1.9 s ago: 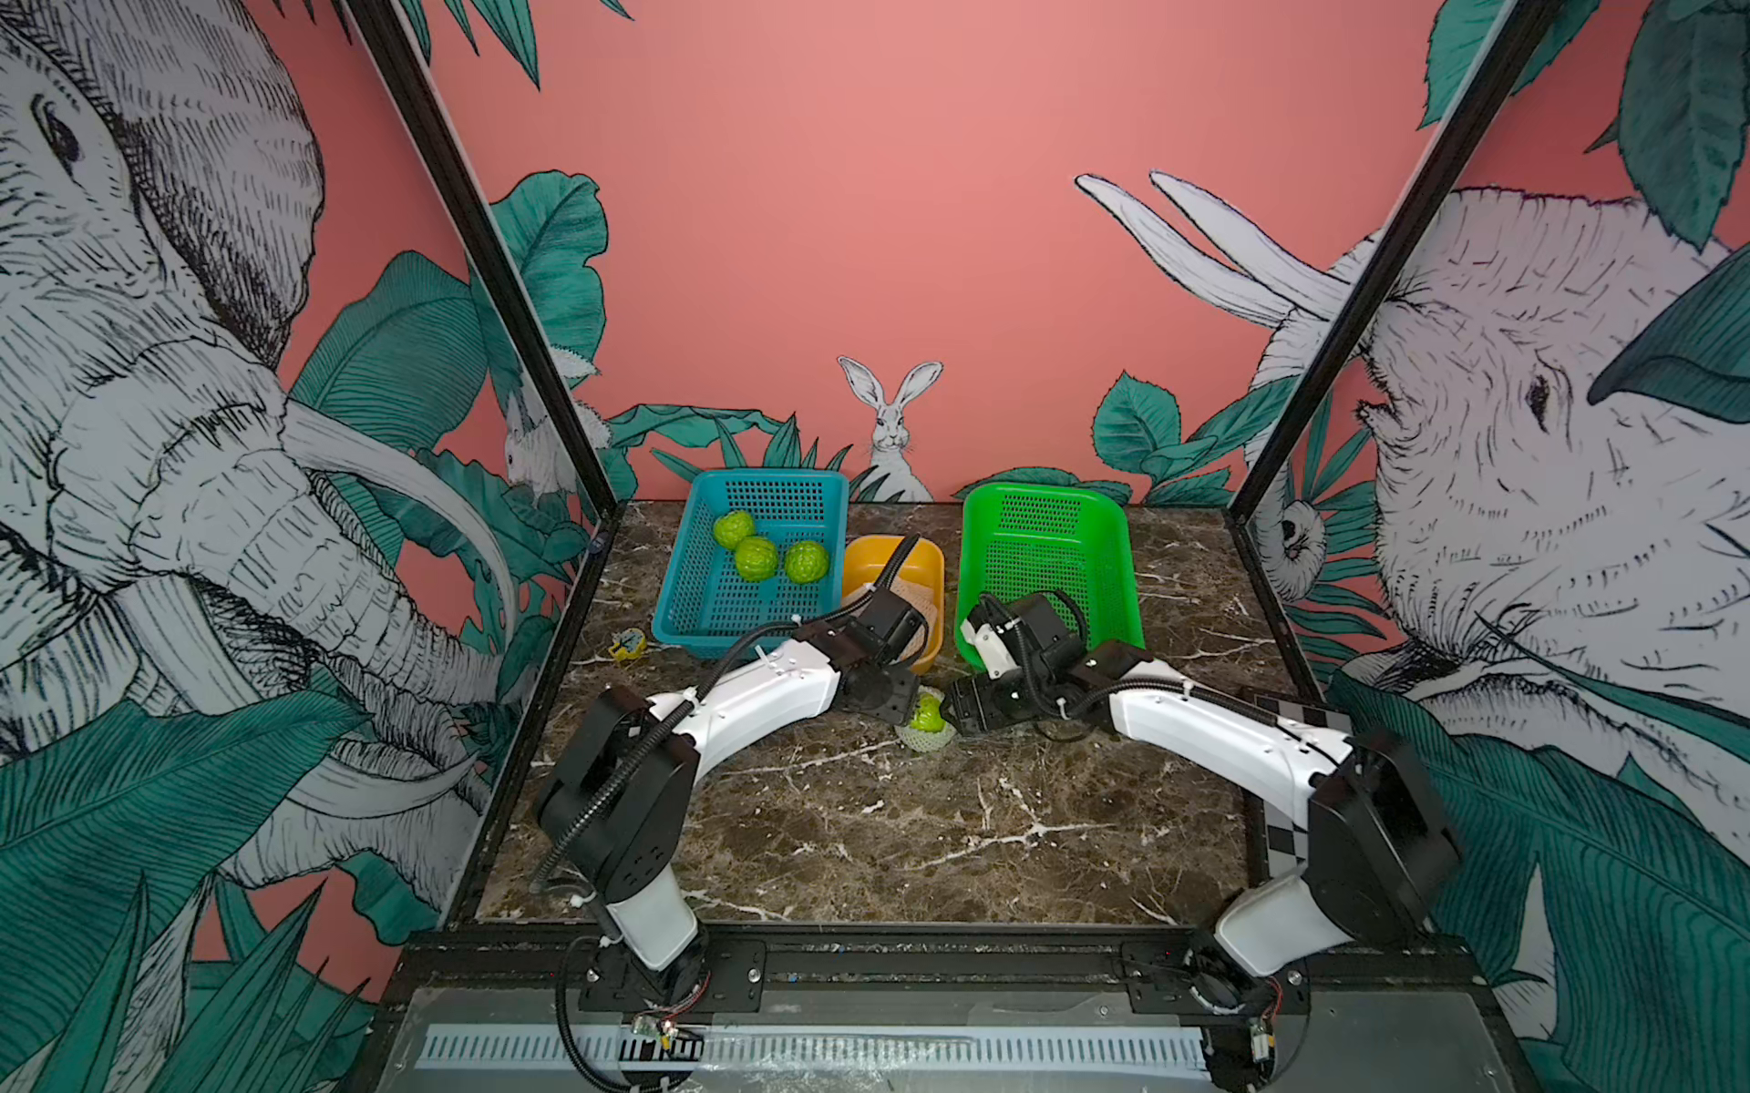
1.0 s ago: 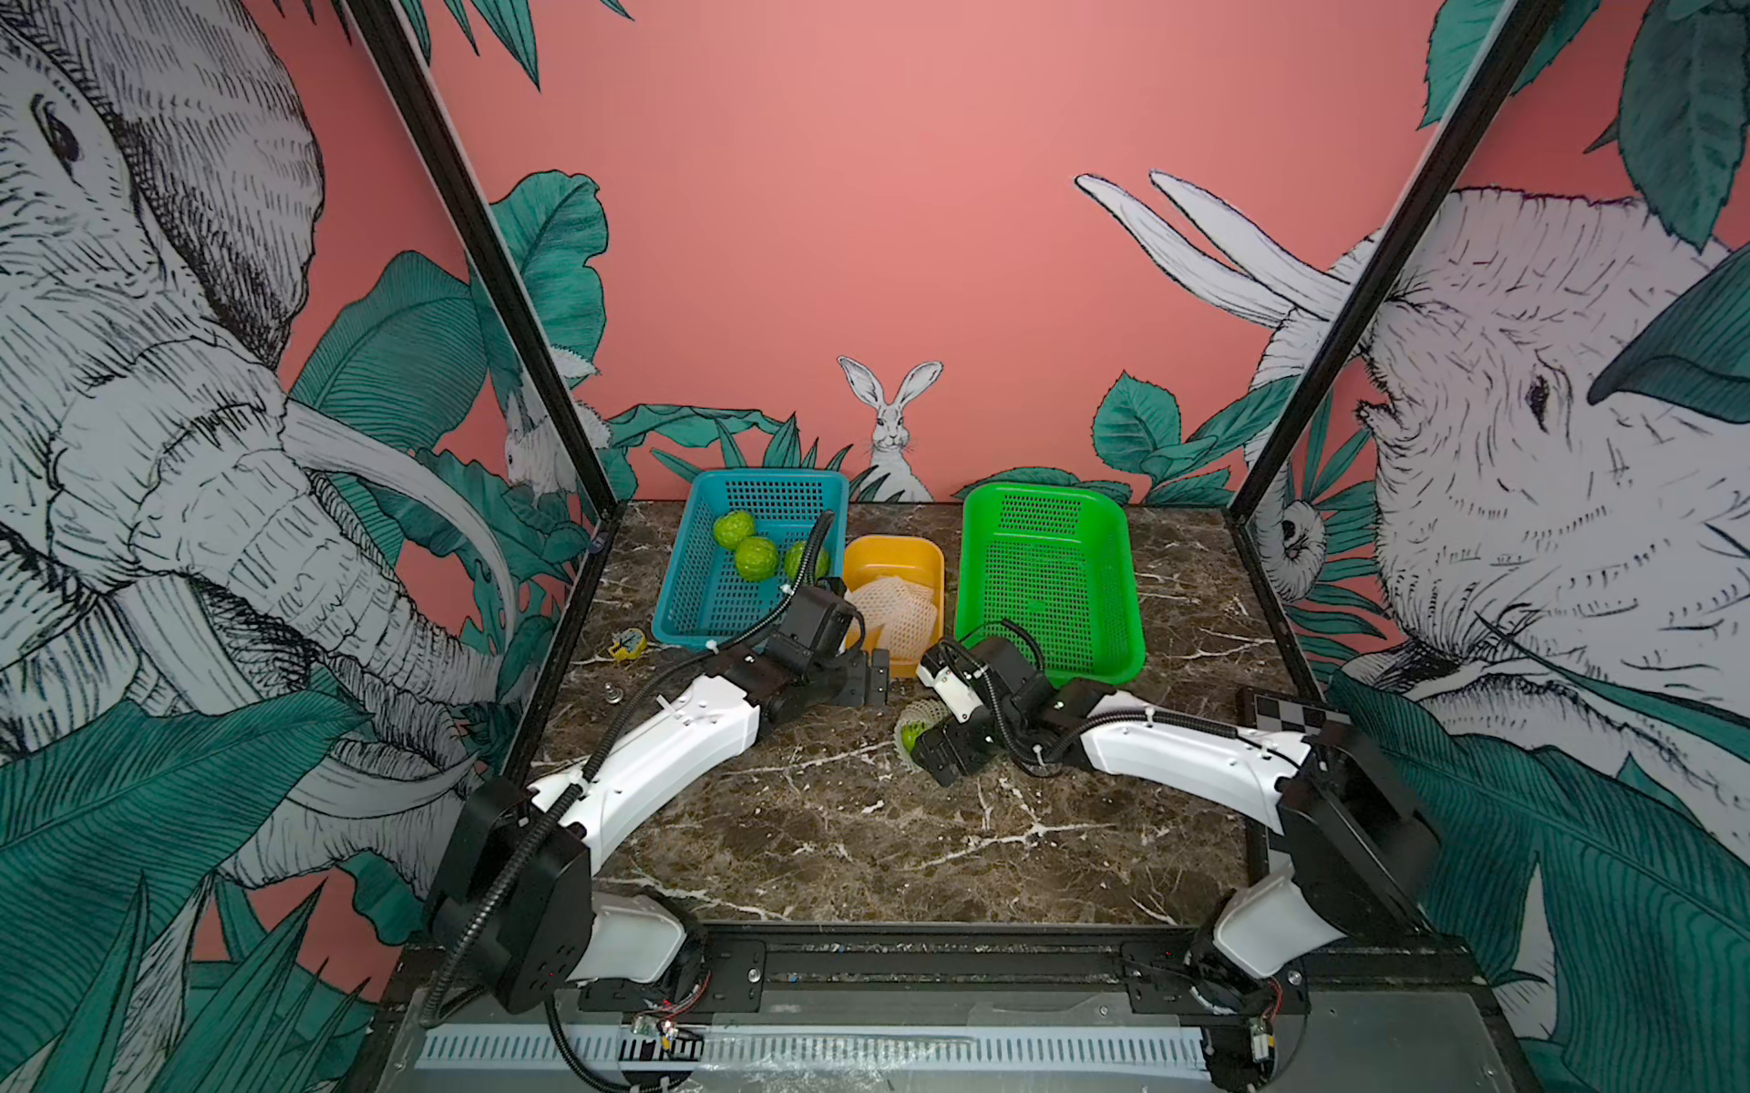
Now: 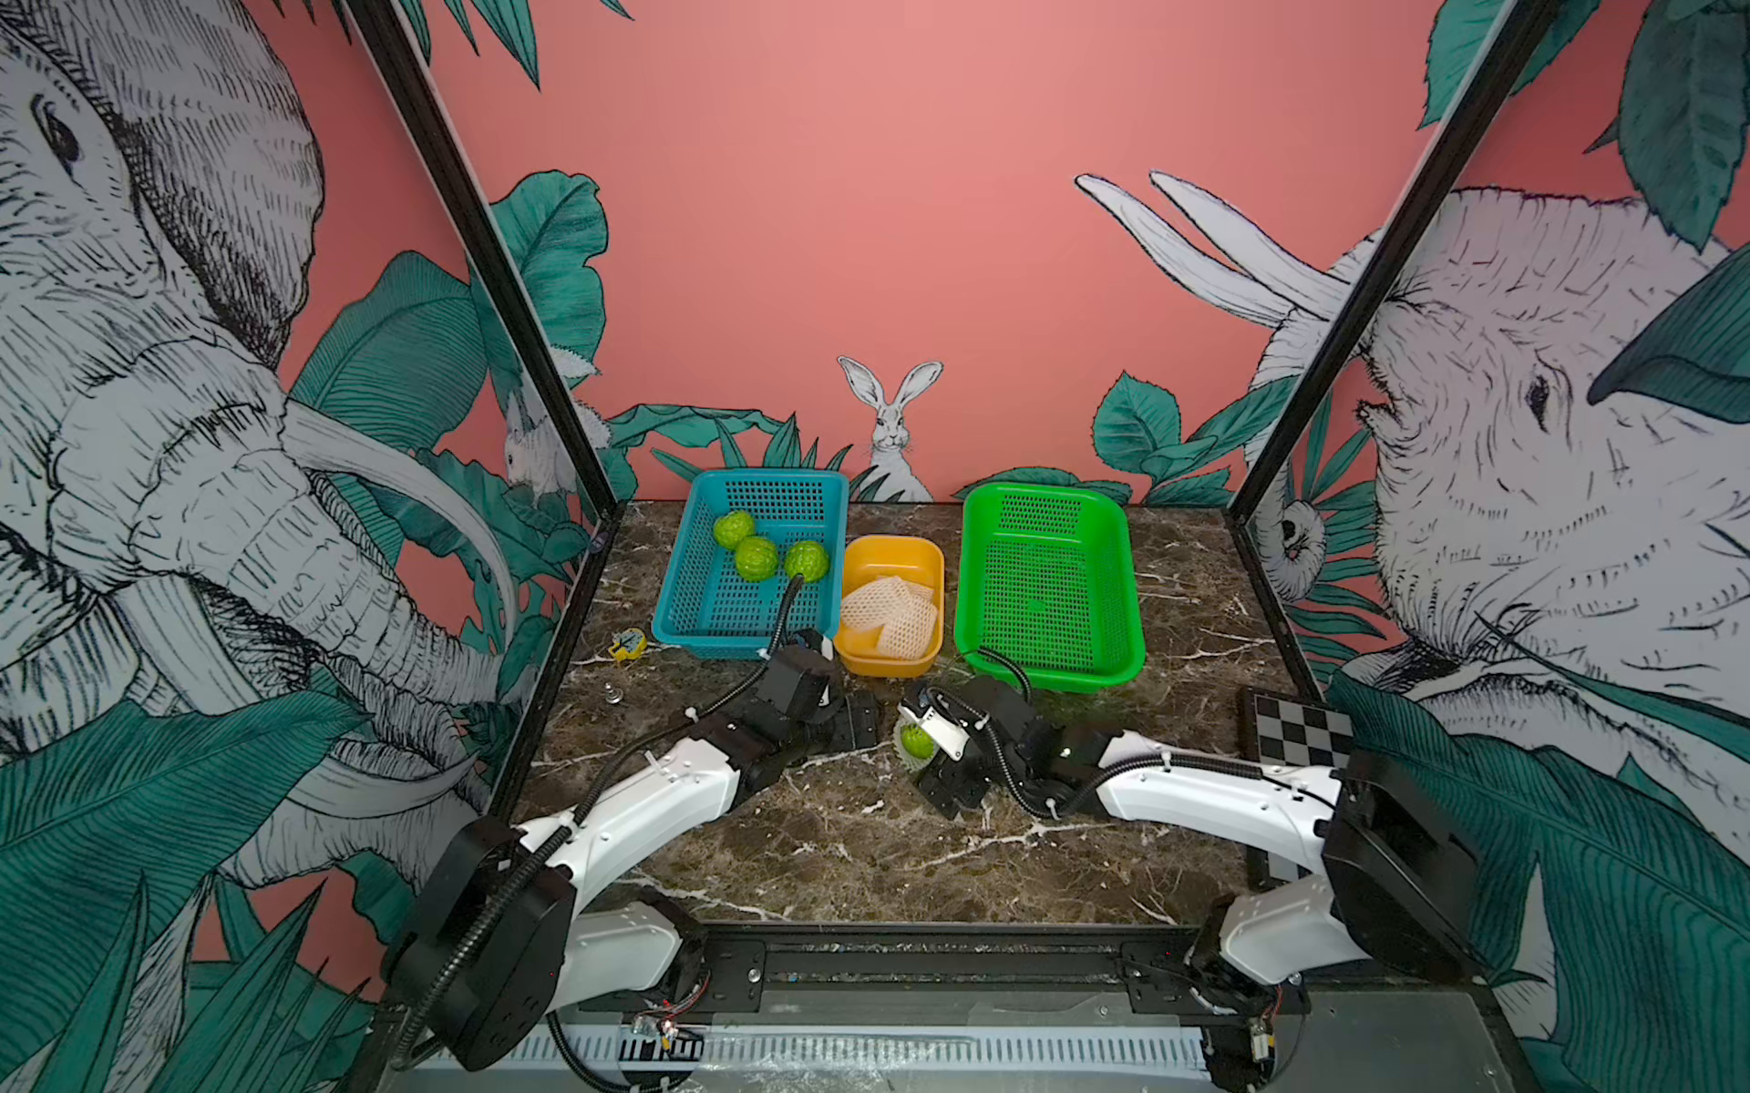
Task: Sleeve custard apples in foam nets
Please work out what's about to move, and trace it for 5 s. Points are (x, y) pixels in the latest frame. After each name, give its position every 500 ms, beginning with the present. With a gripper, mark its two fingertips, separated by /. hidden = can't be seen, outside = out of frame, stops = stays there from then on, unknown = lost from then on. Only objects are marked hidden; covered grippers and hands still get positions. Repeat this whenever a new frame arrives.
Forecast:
green custard apple: (919, 738) (910, 733) (906, 718) (907, 713) (905, 710) (906, 714) (906, 718) (899, 714) (908, 719) (944, 742) (971, 776)
white foam net: (919, 738) (910, 733) (906, 718) (907, 713) (905, 710) (906, 714) (906, 718) (899, 714) (908, 719) (944, 742) (971, 779)
right gripper: (938, 809)/(916, 776) (924, 800)/(907, 771) (916, 774)/(898, 741) (912, 754)/(890, 719) (906, 750)/(884, 713) (905, 750)/(883, 712) (908, 751)/(887, 714) (905, 751)/(884, 715) (914, 756)/(893, 719) (950, 779)/(930, 742) (971, 803)/(951, 762)

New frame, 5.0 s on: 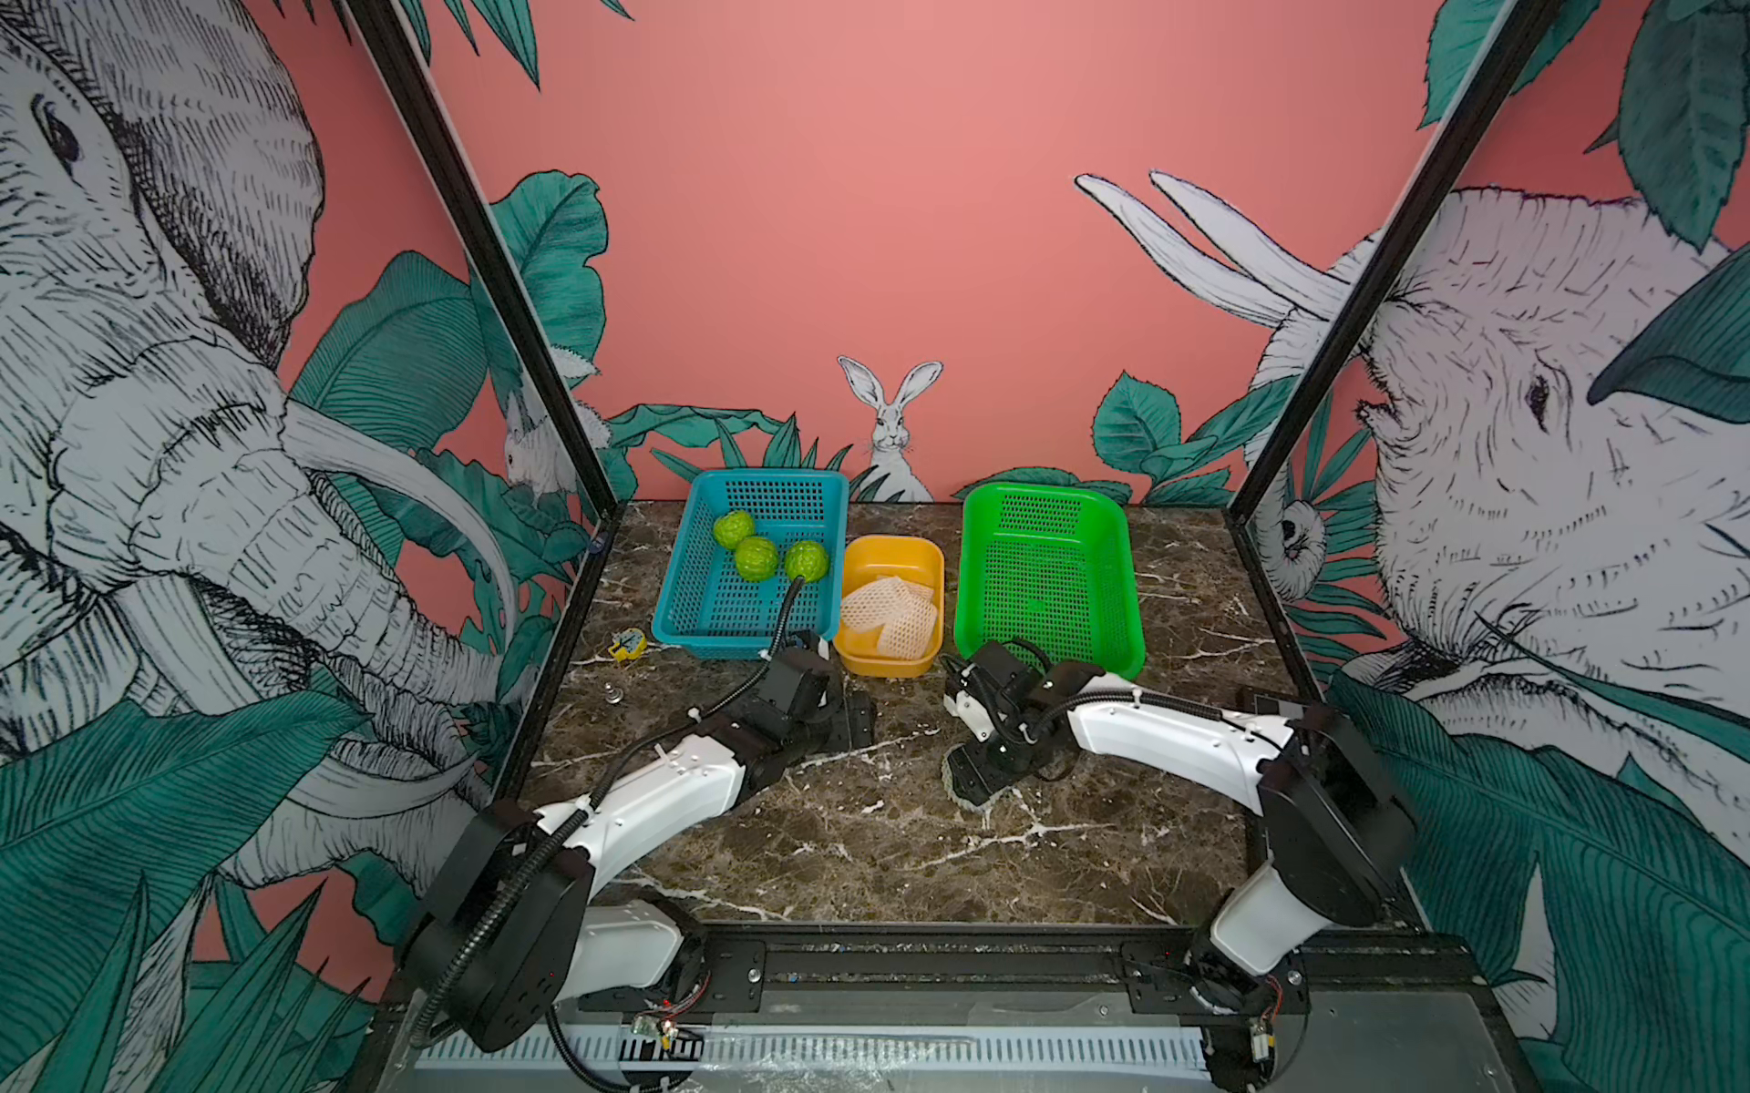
green custard apple: (971, 776) hidden (946, 746) stops
white foam net: (971, 779) hidden (946, 746) stops
left gripper: (875, 743)/(875, 702) (875, 743)/(875, 702) (872, 743)/(872, 700) (872, 743)/(875, 700) (872, 743)/(875, 700) (880, 741)/(883, 697) (911, 738)/(911, 705) (932, 738)/(935, 708) stops
right gripper: (971, 803)/(951, 762) (946, 792)/(924, 754) (946, 784)/(922, 741) (935, 766)/(919, 725) (932, 762)/(916, 721) (927, 751)/(913, 710) (976, 757)/(960, 727) (971, 771)/(957, 738) (979, 781)/(967, 747) stops

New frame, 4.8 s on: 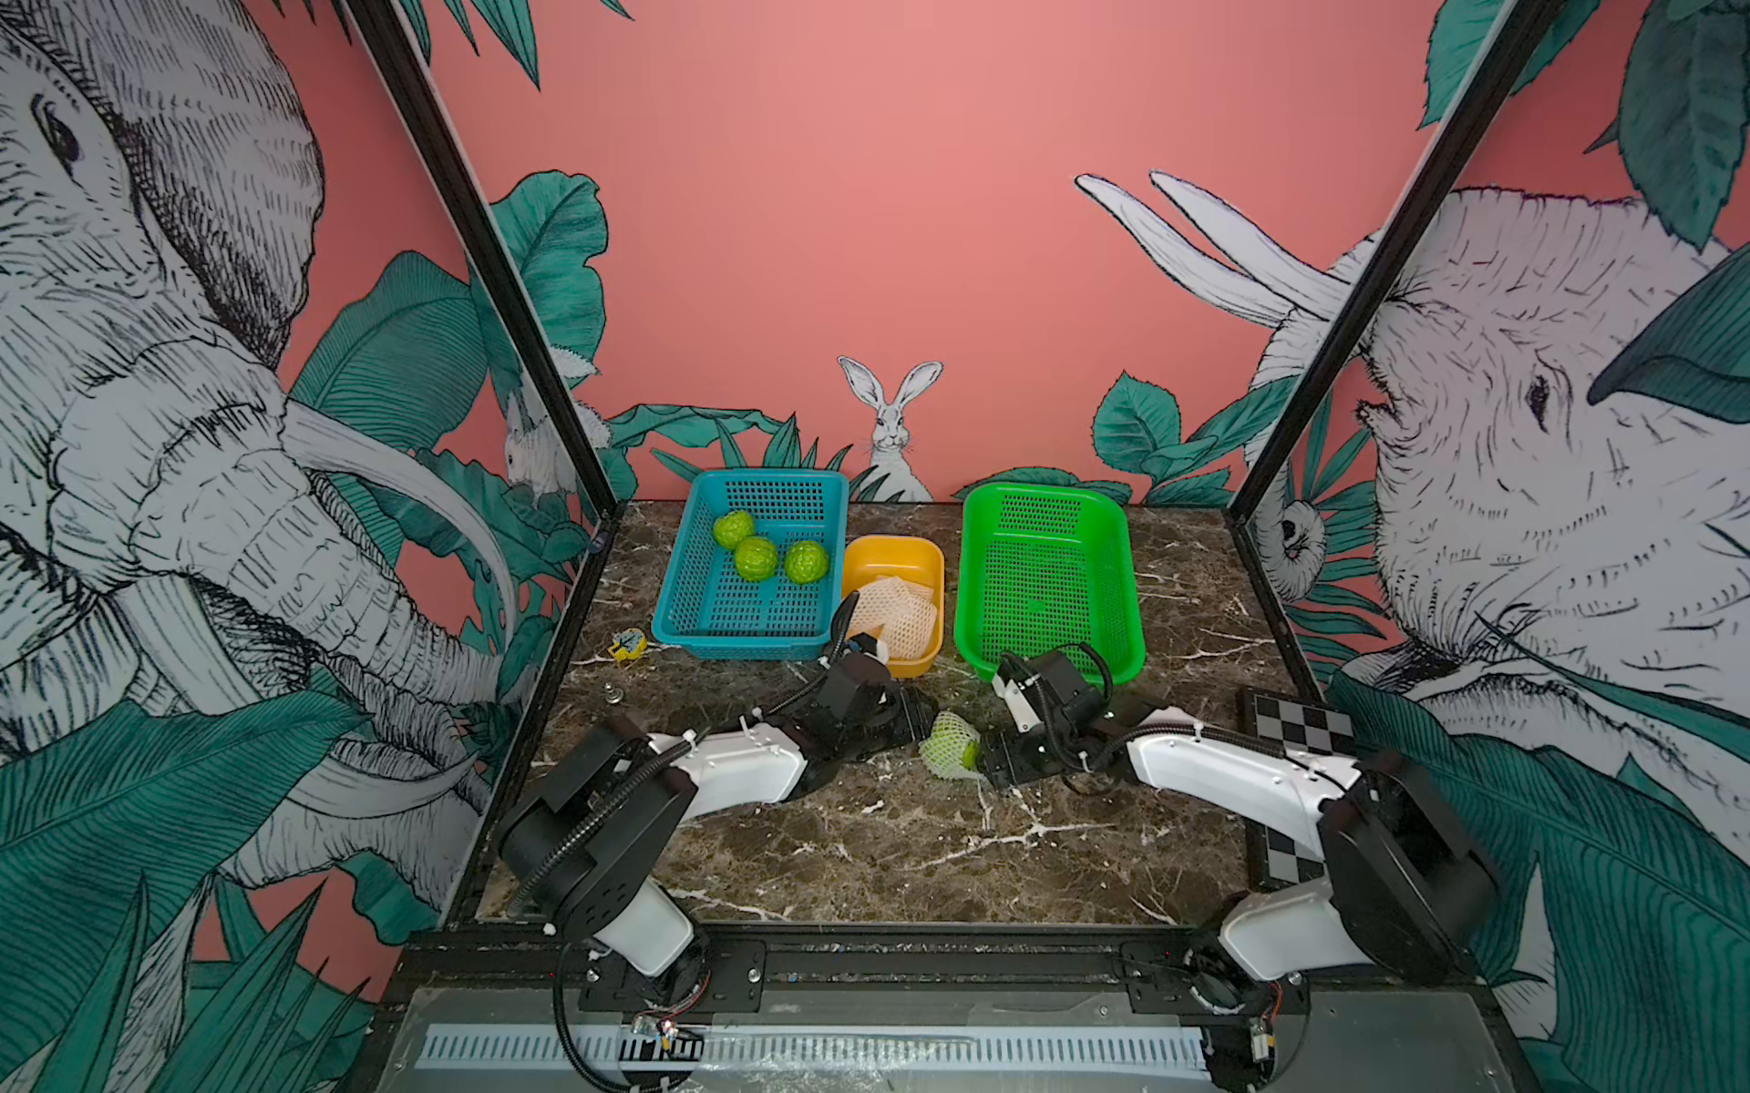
left gripper: (927, 735)/(932, 708) (916, 730)/(919, 703) (901, 734)/(902, 705) (888, 736)/(888, 706) (879, 737)/(879, 705) (873, 736)/(873, 703) stops
right gripper: (993, 784)/(979, 749) (977, 780)/(958, 749) (950, 771)/(932, 738) (931, 763)/(916, 726) (921, 762)/(907, 724) (921, 767)/(905, 728) (923, 767)/(906, 728) (924, 765)/(908, 727) stops

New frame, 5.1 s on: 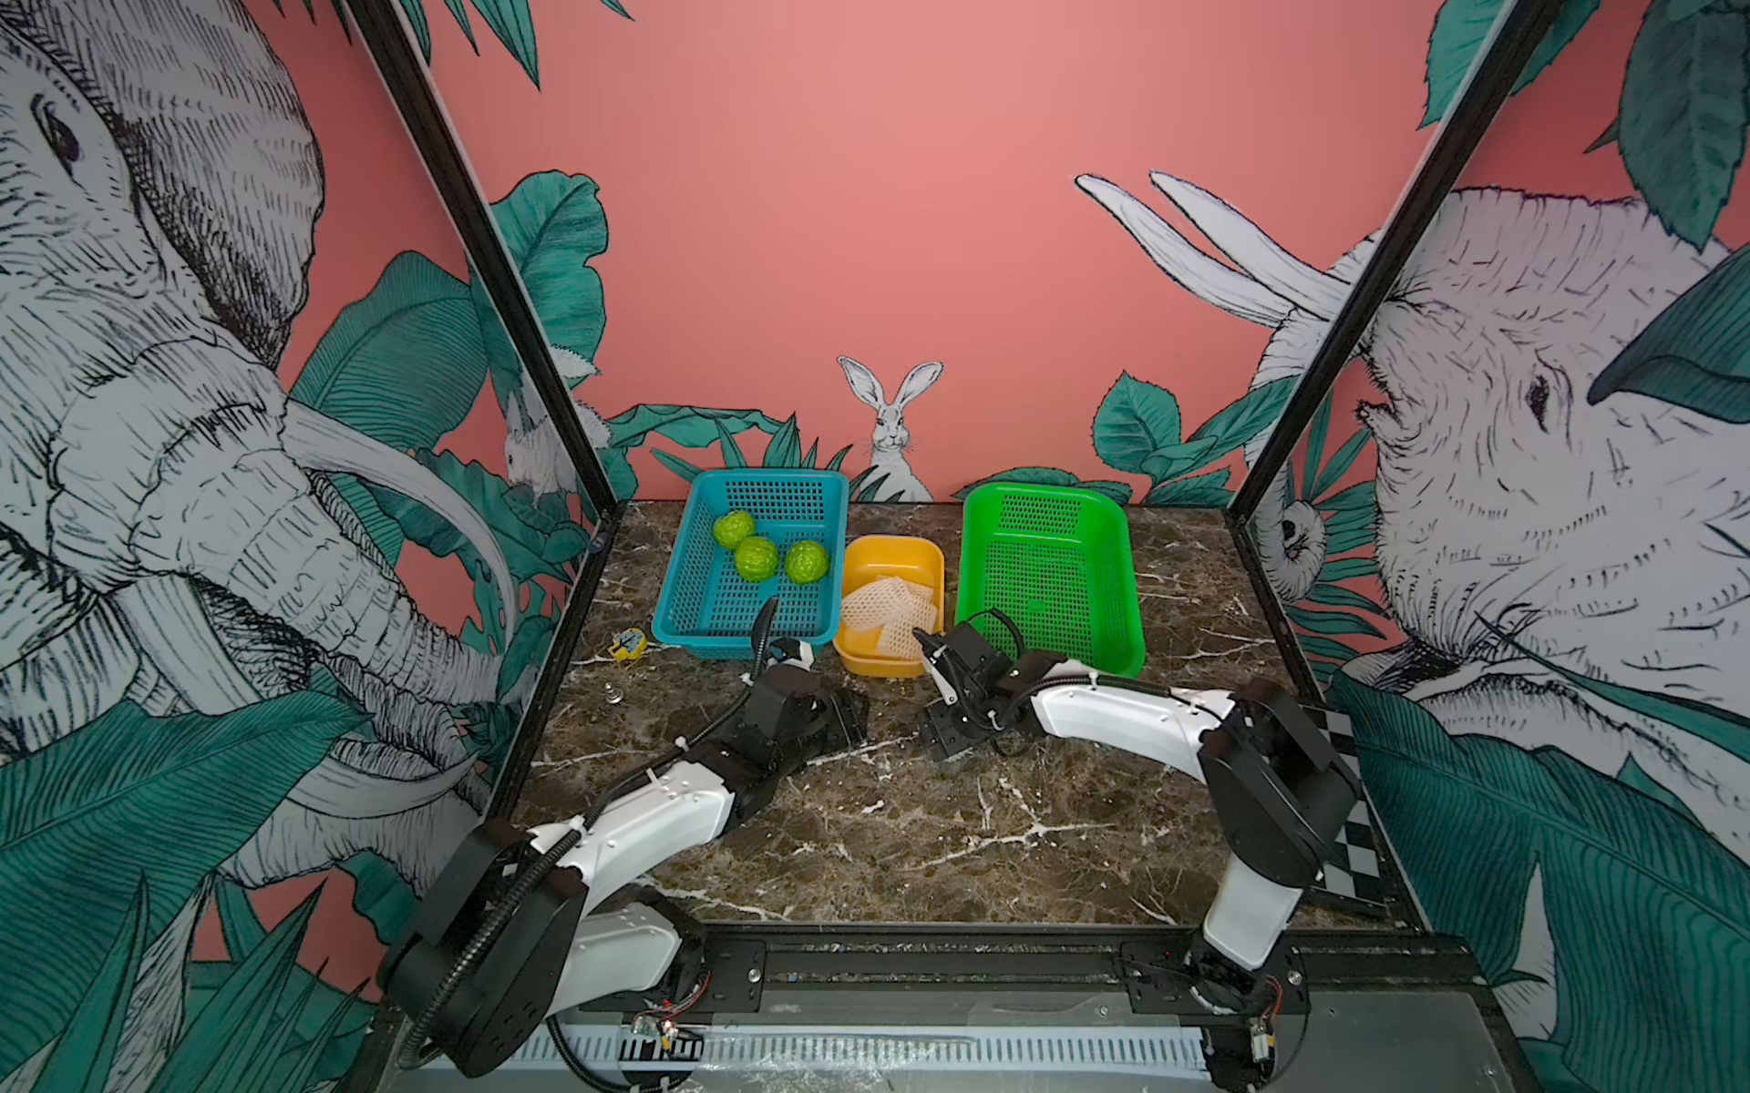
green custard apple: (949, 732) (965, 653) (976, 571) (979, 545) (984, 545) (1020, 564) (1076, 619) (1082, 645) (1086, 654) stops
white foam net: (949, 732) (965, 653) (976, 571) (979, 545) (984, 545) (1020, 564) (1076, 619) (1082, 645) (1085, 654) stops
left gripper: (864, 732)/(864, 700) (859, 721)/(859, 689) (859, 724)/(859, 689) (859, 724)/(857, 689) (859, 724)/(856, 689) (858, 725)/(855, 689) (856, 727)/(853, 691) (836, 704)/(832, 669) (798, 652)/(794, 618) (780, 609)/(791, 578) (765, 574)/(787, 547)
right gripper: (938, 757)/(919, 719) (974, 691)/(949, 653) (978, 618)/(957, 586) (979, 594)/(960, 564) (985, 593)/(964, 563) (1018, 603)/(995, 568) (1055, 638)/(1047, 594) (1054, 664)/(1046, 621) (1054, 665)/(1046, 624) (1060, 645)/(1051, 600) (1063, 627)/(1055, 581)

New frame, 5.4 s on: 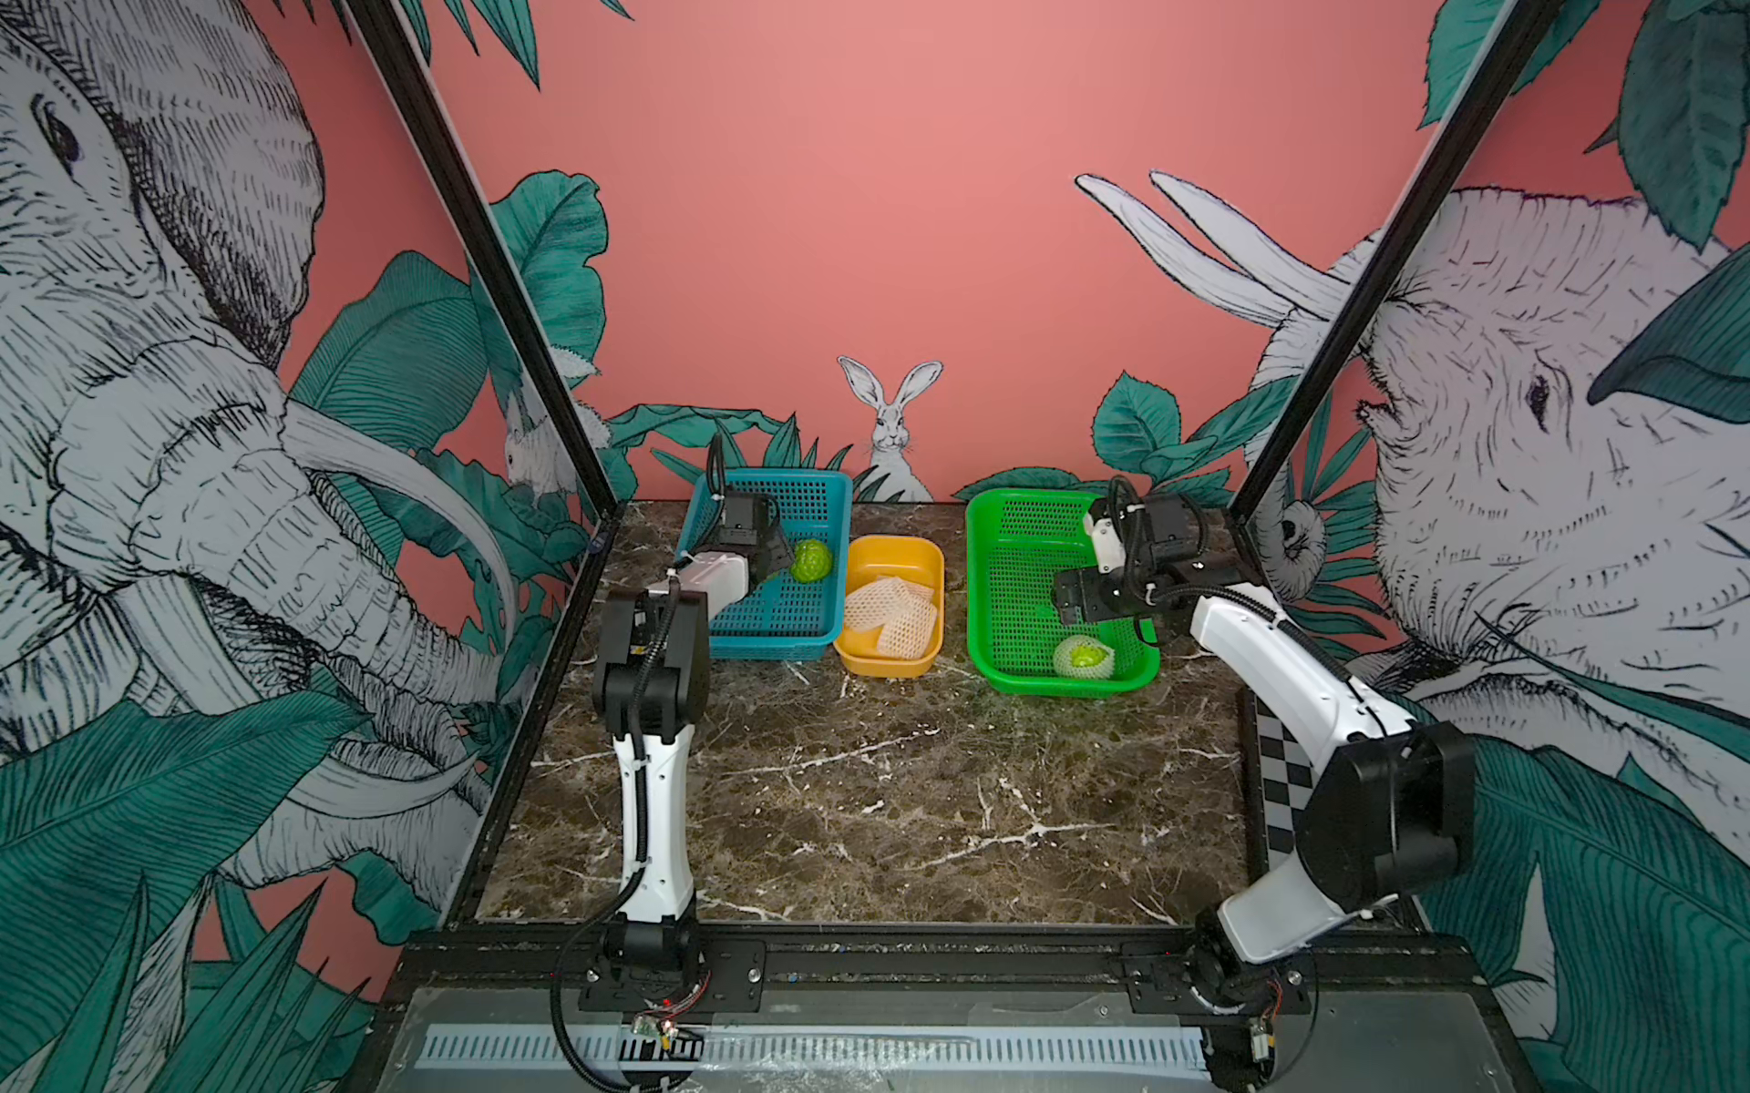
green custard apple: hidden hidden (880, 626) (903, 694) (926, 762) (948, 808) stops
white foam net: (891, 609) (891, 609) (891, 609) (891, 609) (891, 609) (891, 609) (896, 614) (900, 619) (900, 620) (900, 603) (937, 614)
left gripper: (763, 577)/(785, 549) (760, 566)/(782, 536) (886, 653)/(900, 607) (908, 712)/(927, 676) (929, 771)/(954, 746) (935, 687)/(949, 649) (918, 602)/(930, 575) (908, 600)/(921, 592) (906, 604)/(917, 598) (903, 586)/(914, 581) (940, 613)/(948, 603)
right gripper: (1061, 623)/(1053, 577) (1064, 631)/(1055, 585) (1072, 648)/(1072, 604) (1071, 651)/(1070, 608) (1070, 654)/(1067, 613) (1066, 653)/(1058, 616) (1060, 652)/(1048, 622) (1057, 653)/(1043, 626) (1053, 653)/(1038, 628) (1011, 625)/(990, 596) (985, 613)/(966, 583)

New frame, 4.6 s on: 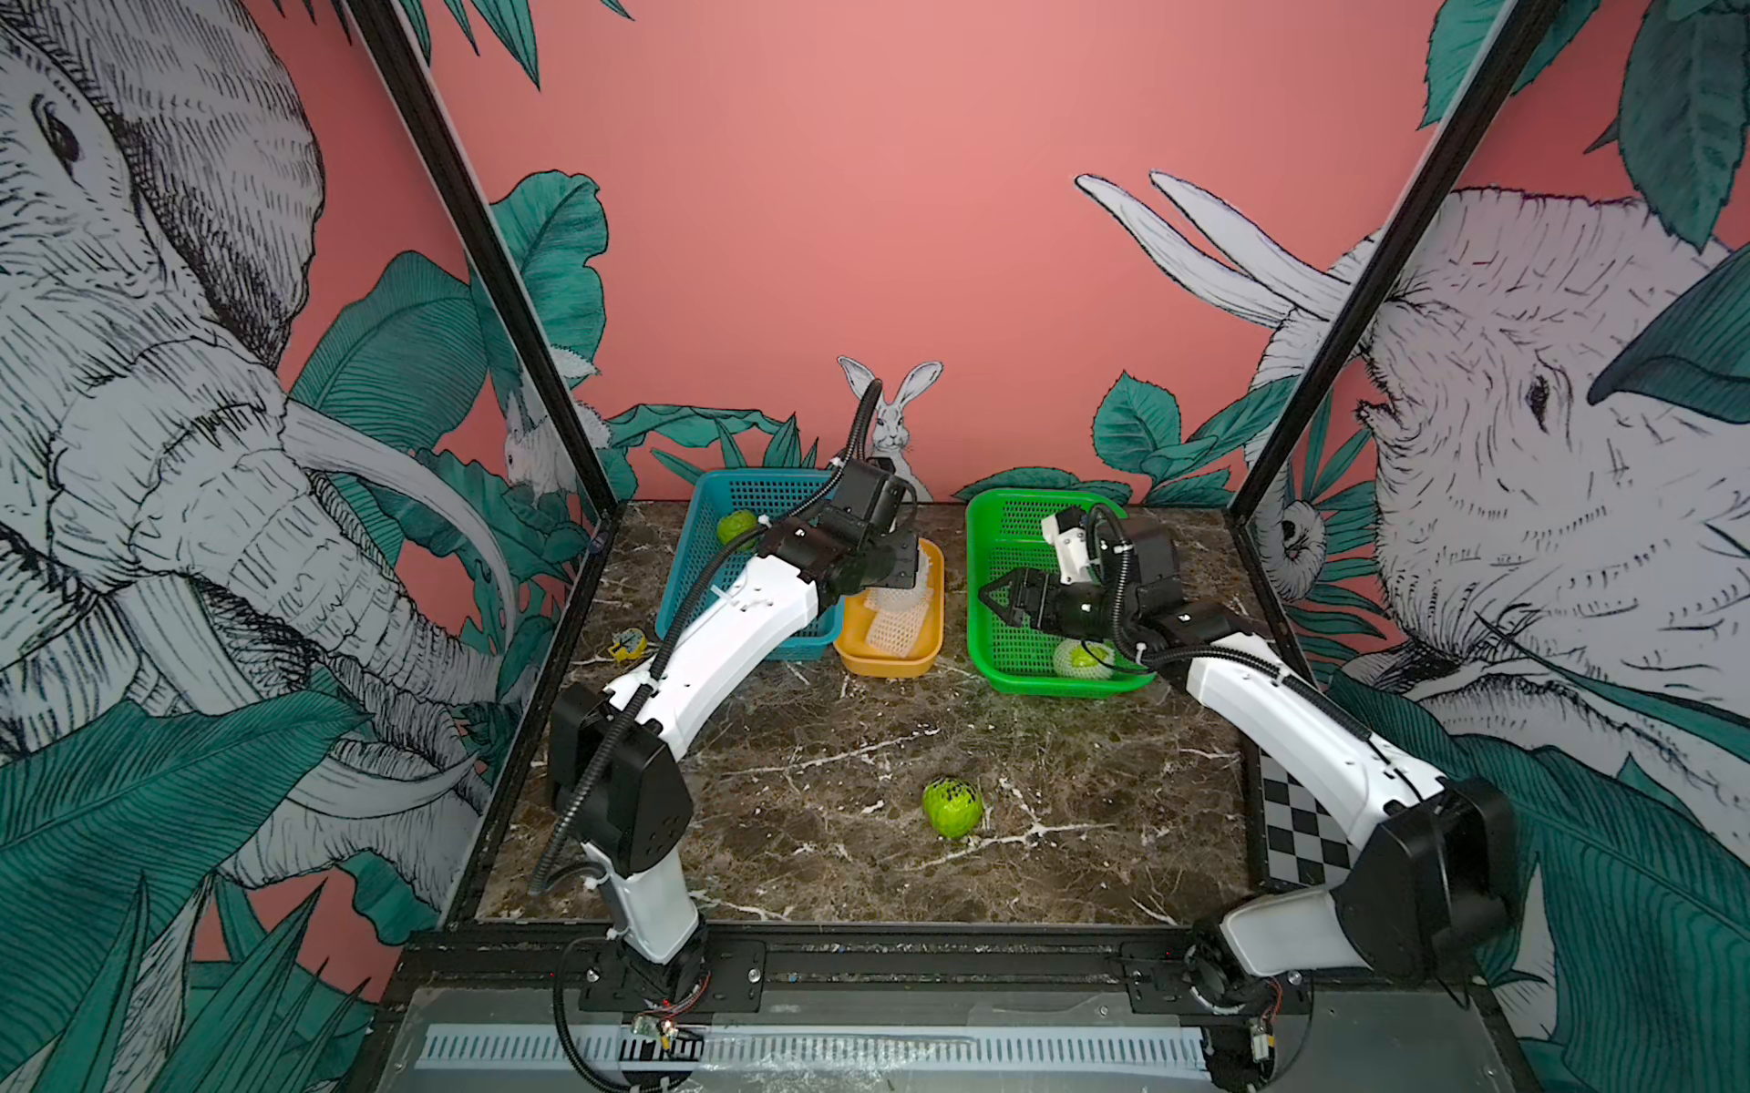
white foam net: (900, 598) (946, 618) (957, 623) (971, 637) (946, 626) (954, 600) (962, 575) (965, 555) (955, 561) (949, 569) (954, 582)
left gripper: (902, 582)/(913, 577) (949, 620)/(957, 609) (946, 639)/(954, 631) (938, 650)/(949, 639) (924, 637)/(935, 628) (927, 612)/(936, 601) (930, 588)/(937, 574) (929, 570)/(934, 553) (917, 576)/(919, 557) stops
right gripper: (1001, 618)/(979, 587) (982, 612)/(962, 582) (984, 623)/(979, 612) (1009, 642)/(1003, 631) (982, 642)/(971, 626) (986, 619)/(976, 603) (989, 595)/(980, 581) (992, 577)/(984, 564) (983, 586)/(978, 572) (975, 602)/(969, 587) (982, 617)/(976, 602)

